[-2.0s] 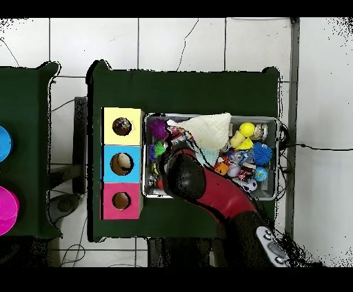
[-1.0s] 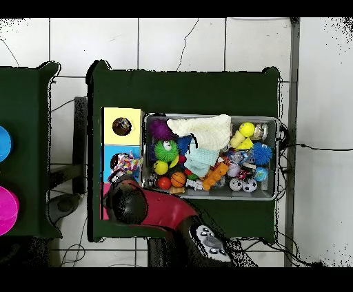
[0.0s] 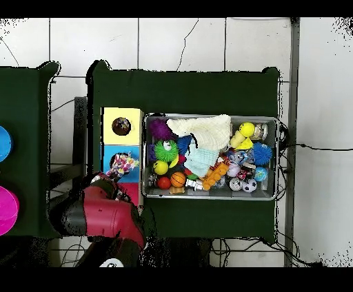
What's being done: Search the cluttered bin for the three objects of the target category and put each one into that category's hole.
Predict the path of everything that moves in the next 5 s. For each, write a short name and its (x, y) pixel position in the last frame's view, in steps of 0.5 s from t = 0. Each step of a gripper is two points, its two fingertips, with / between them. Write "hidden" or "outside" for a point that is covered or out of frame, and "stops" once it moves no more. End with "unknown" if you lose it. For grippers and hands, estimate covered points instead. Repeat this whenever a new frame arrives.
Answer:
multicolored polka-dot cloth: (124, 166) (139, 155) (154, 134) (148, 119) (135, 112) (136, 116) (136, 117) (135, 117) (133, 117) (129, 118) (123, 122)
gripper: (119, 175)/(119, 175) (133, 169)/(133, 169) (149, 140)/(149, 140) (141, 126)/(141, 126) (128, 121)/(128, 121) (130, 124)/(130, 124) (133, 128)/(133, 128) (131, 127)/(131, 127) (128, 126)/(128, 126) (123, 126)/(123, 126) (121, 126)/(121, 126)

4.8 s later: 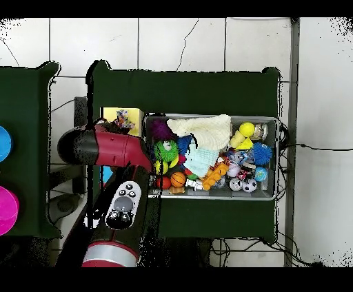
gripper: (119, 126)/(119, 126) (122, 124)/(122, 124) (121, 123)/(121, 123) (121, 120)/(121, 120) (119, 121)/(119, 121) (120, 121)/(120, 121) (123, 126)/(123, 126) (129, 125)/(129, 125) (130, 126)/(130, 126) (129, 128)/(129, 128) (127, 125)/(133, 129)

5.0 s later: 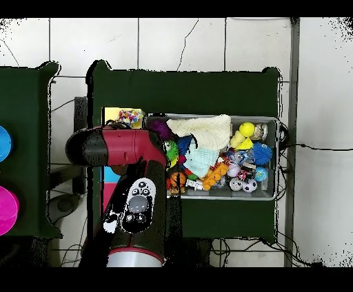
gripper: (127, 126)/(133, 129) (125, 126)/(136, 131) (125, 131)/(135, 136) (127, 136)/(127, 136) (124, 139)/(124, 139) (115, 140)/(115, 140) (118, 127)/(118, 127) (119, 116)/(119, 116) (125, 113)/(125, 113) (134, 112)/(134, 112) (134, 119)/(134, 119)

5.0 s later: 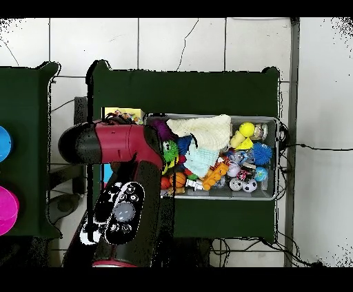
gripper: (134, 120)/(134, 120) (131, 125)/(131, 125) (131, 124)/(131, 124) (131, 124)/(131, 124) (128, 121)/(128, 121) (127, 120)/(127, 120) (122, 126)/(122, 126) (123, 131)/(123, 131) (130, 135)/(130, 135) (134, 131)/(134, 131) (140, 120)/(140, 120)

